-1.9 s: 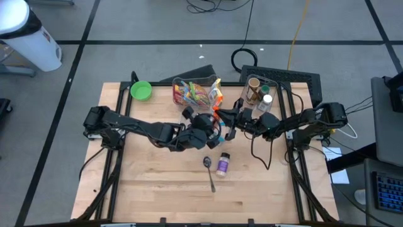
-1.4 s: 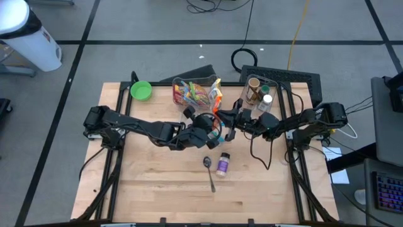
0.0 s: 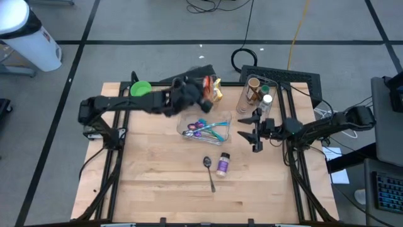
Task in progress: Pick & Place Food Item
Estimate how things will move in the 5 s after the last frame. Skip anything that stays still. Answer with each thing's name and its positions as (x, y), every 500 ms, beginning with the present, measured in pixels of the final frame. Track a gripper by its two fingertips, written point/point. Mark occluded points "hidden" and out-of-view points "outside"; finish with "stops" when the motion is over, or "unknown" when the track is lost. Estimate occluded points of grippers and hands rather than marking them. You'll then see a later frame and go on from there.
orange and white snack packet: (207, 88) (204, 77) (205, 77) (208, 85) (209, 89) stops
robot's left gripper: (206, 87)/(206, 87) (199, 70)/(199, 70) (205, 78)/(205, 78) (206, 86)/(206, 86) (206, 89)/(206, 89) (206, 91)/(207, 91) (208, 89)/(212, 90) (209, 85)/(216, 86) (206, 80)/(212, 83) (203, 94)/(206, 102) (202, 114)/(202, 123)
robot's right gripper: (237, 131)/(237, 121) (240, 138)/(239, 127) (240, 137)/(239, 127) (240, 137)/(239, 127) (240, 137)/(239, 127) (240, 137)/(239, 127) (239, 138)/(239, 128) (239, 138)/(238, 128) (238, 139)/(237, 129) (236, 141)/(235, 131) (234, 143)/(234, 135)

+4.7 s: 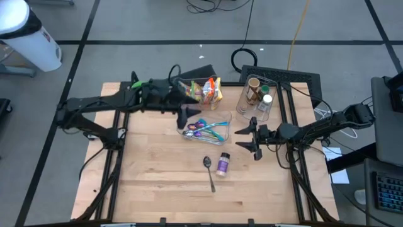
robot's left gripper: (200, 101)/(202, 110) (201, 121)/(201, 131) (203, 124)/(203, 136) (202, 119)/(203, 130) (204, 124)/(203, 133) (204, 128)/(204, 138) (206, 136)/(206, 146) (200, 149)/(201, 159) (199, 154)/(202, 162) (200, 156)/(204, 162) (203, 157)/(207, 162)
robot's right gripper: (235, 142)/(234, 133) (234, 144)/(234, 135) (235, 143)/(234, 134) (235, 143)/(234, 134) (235, 143)/(234, 134) (235, 143)/(234, 134) (234, 145)/(233, 136) (236, 152)/(234, 143) (237, 158)/(235, 150) stops

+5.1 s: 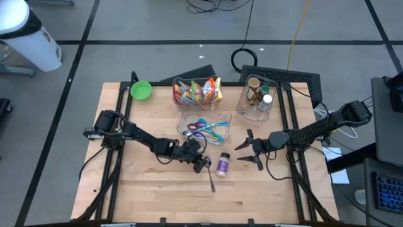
dark metal spoon: (210, 172) (208, 173) (206, 173) (207, 156) (211, 125) (213, 118) stops
robot's left gripper: (202, 156)/(207, 162) (203, 157)/(204, 159) (206, 160)/(207, 161) (202, 138)/(202, 139) (200, 110)/(200, 110) (203, 108)/(203, 108) (204, 109)/(204, 109) (203, 107)/(203, 107) (202, 107)/(203, 107) (205, 108)/(207, 110) (201, 100)/(207, 109)
robot's right gripper: (236, 159)/(234, 150) (236, 158)/(234, 150) (236, 158)/(234, 150) (236, 155)/(234, 145) (218, 139)/(220, 130) (210, 126)/(214, 118) (212, 119)/(217, 112) (213, 117)/(215, 114) stops

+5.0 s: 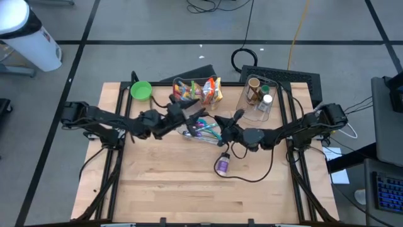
dark metal spoon: (214, 118) (215, 114) (212, 106) (204, 111) (202, 120) stops
robot's left gripper: (201, 100)/(207, 109) (187, 98)/(192, 108) (182, 107)/(186, 118) (190, 115)/(192, 126) (191, 111)/(194, 123) (191, 113)/(194, 124) (191, 113)/(194, 124) (191, 113)/(194, 124) (191, 116)/(194, 127) (195, 125)/(196, 136) (208, 141)/(210, 151)
robot's right gripper: (214, 117)/(214, 117) (217, 113)/(217, 113) (212, 108)/(212, 108) (206, 113)/(206, 113) (204, 119)/(204, 119) (205, 125)/(205, 125) (205, 125)/(205, 125) (202, 123)/(203, 119) (209, 118)/(210, 113) (236, 137)/(235, 131) (240, 153)/(238, 147)

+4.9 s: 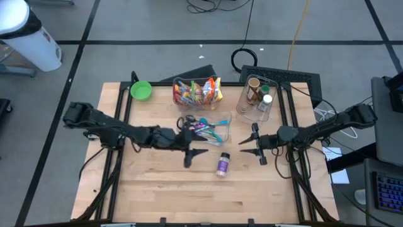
robot's left gripper: (208, 140)/(209, 151) (209, 146)/(214, 155) (218, 158)/(226, 165) (220, 169)/(229, 173) (221, 168)/(230, 172) (215, 165)/(223, 168) (214, 165)/(223, 169) (213, 167)/(220, 173) (213, 167)/(219, 173) (214, 168)/(218, 172) (215, 170)/(219, 175)
robot's right gripper: (240, 150)/(238, 145) (241, 165)/(237, 156) (246, 175)/(241, 165) (249, 178)/(244, 169) (248, 175)/(243, 166) stops

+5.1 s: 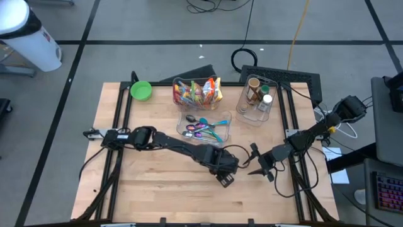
spice bottle with purple label: hidden (232, 175) (234, 173) (237, 172) (240, 172) (240, 172) (240, 172) (239, 170) (238, 168) (239, 160) (243, 139)
robot's left gripper: (216, 171)/(220, 176) (224, 174)/(227, 180) (226, 172)/(229, 178) (230, 173)/(233, 179) (232, 171)/(235, 176) (232, 170)/(235, 176) (232, 171)/(235, 176) (232, 169)/(237, 176) (237, 163)/(241, 171) (241, 139)/(242, 151) (223, 134)/(221, 149)
robot's right gripper: (248, 174)/(243, 165) (246, 171)/(242, 162) (250, 177)/(244, 167) (248, 175)/(242, 162) (249, 175)/(243, 163) (249, 175)/(243, 164) (248, 173)/(244, 165) (248, 173)/(244, 165) (248, 171)/(244, 163) (250, 163)/(246, 156) (252, 143)/(250, 134)

